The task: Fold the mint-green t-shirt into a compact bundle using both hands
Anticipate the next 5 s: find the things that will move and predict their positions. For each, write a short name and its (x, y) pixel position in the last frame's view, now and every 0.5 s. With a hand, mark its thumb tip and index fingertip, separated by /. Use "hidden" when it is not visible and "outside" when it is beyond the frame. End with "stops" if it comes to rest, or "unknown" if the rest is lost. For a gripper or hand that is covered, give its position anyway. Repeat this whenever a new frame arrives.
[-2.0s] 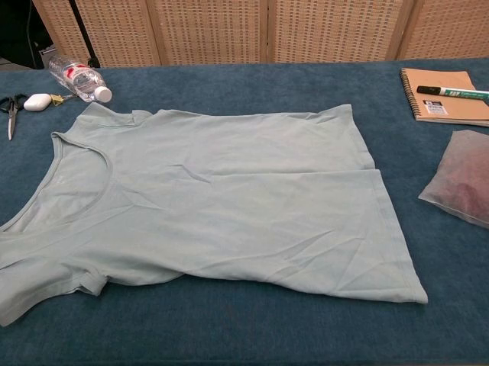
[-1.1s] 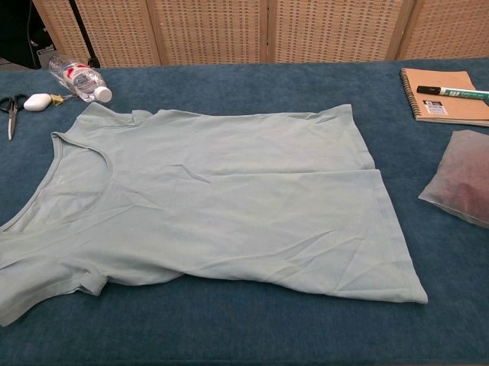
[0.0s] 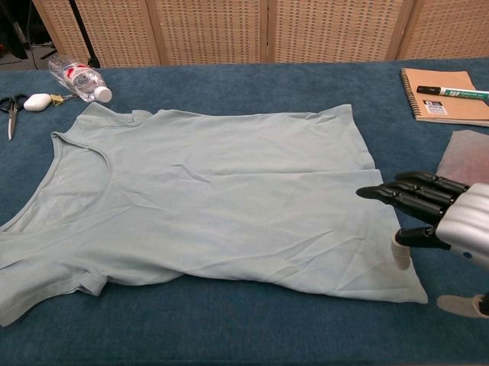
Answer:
left robot hand: outside outside outside outside outside outside (0, 286)/(3, 260) (0, 284)/(11, 265) (2, 279)/(17, 276) (9, 285)/(15, 284) (0, 300)/(1, 296)
right robot hand: (438, 302)/(403, 268) (431, 310)/(400, 282) (412, 305)/(384, 279) (404, 291)/(391, 281) (403, 286)/(404, 282) (402, 281)/(405, 277) (404, 278)/(407, 273) (405, 276)/(408, 270) (406, 274)/(409, 268) (403, 278)/(406, 273) (392, 310)/(395, 306)

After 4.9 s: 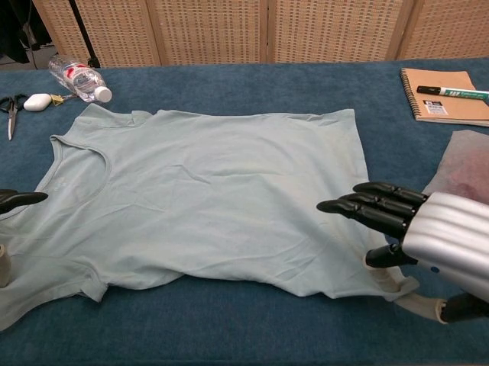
mint-green t-shirt: (202, 204) (195, 233) (193, 249) (196, 253) (197, 227) (192, 200) (190, 189) stops
left robot hand: (0, 290)/(2, 287) (0, 343)/(0, 336) outside (0, 255)/(0, 248) (5, 186)/(10, 179) (17, 132)/(26, 124) (24, 127)/(36, 118) (32, 130)/(44, 121) (35, 133)/(47, 123) (42, 137)/(52, 128) (51, 143)/(68, 123)
right robot hand: (392, 296)/(395, 290) (393, 364)/(395, 364) (402, 364)/(402, 364) (406, 302)/(405, 297) (387, 201)/(385, 192) (368, 153)/(368, 145) (371, 153)/(371, 146) (375, 163)/(375, 156) (384, 159)/(360, 118) (435, 151)/(396, 79) (480, 142)/(449, 61)

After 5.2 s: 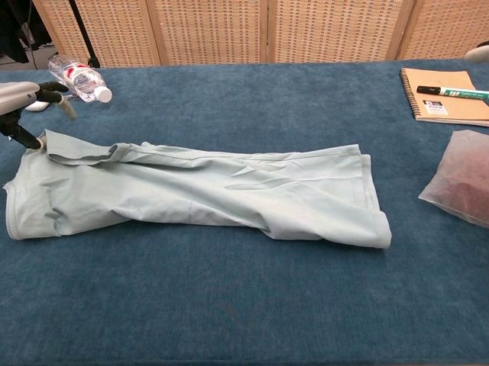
left robot hand: (55, 146)/(76, 118) (52, 152)/(76, 96) (9, 175)/(30, 148) (18, 182)/(33, 172) (15, 200)/(38, 176) (19, 201)/(42, 176) (34, 196)/(52, 176) (40, 194)/(56, 175) (44, 189)/(59, 172) (46, 188)/(59, 172) (51, 180)/(60, 170)
right robot hand: (487, 139)/(465, 57) (487, 150)/(454, 71) (487, 152)/(451, 73) (487, 152)/(453, 72) (487, 149)/(456, 69) stops

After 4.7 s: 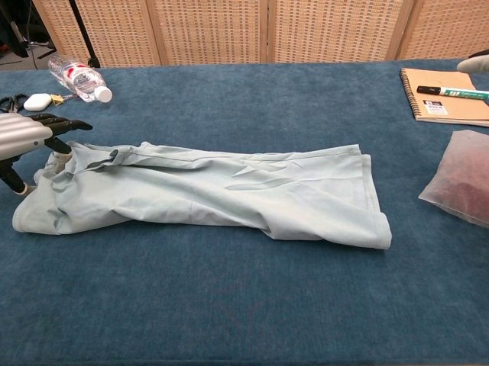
mint-green t-shirt: (198, 192) (200, 191) (199, 191) (164, 188) (110, 184) (50, 181) (56, 176) (83, 167) (97, 181) (101, 182) (104, 182)
left robot hand: (47, 187)/(60, 172) (53, 176)/(60, 169) (50, 172)/(57, 166) (17, 159)/(20, 152) (0, 153)/(0, 145) outside outside (60, 104)/(69, 93) (129, 149)/(139, 142) (156, 159)/(165, 152) (166, 168)/(182, 150)
right robot hand: (487, 146)/(457, 67) (487, 146)/(458, 67) (487, 147)/(457, 68) (487, 149)/(455, 69) (487, 150)/(454, 71) (487, 150)/(454, 71) (487, 145)/(457, 65) (487, 137)/(466, 57) (487, 132)/(471, 52) (487, 130)/(475, 50) (487, 128)/(478, 48)

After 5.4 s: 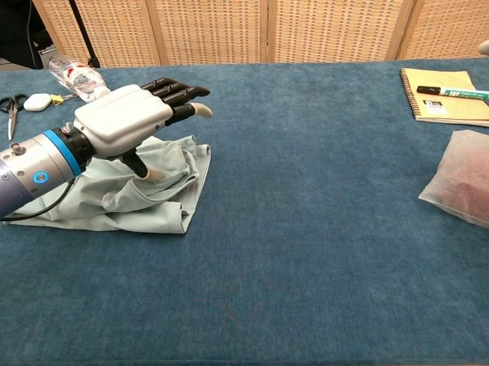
left robot hand: (164, 176)/(212, 116) (135, 160)/(182, 89) (135, 188)/(187, 124) (161, 204)/(218, 140) (173, 217)/(225, 153) (167, 206)/(213, 133) (153, 185)/(187, 103) (125, 181)/(147, 102) (121, 180)/(132, 110) (126, 181)/(130, 116) (127, 171)/(129, 101)

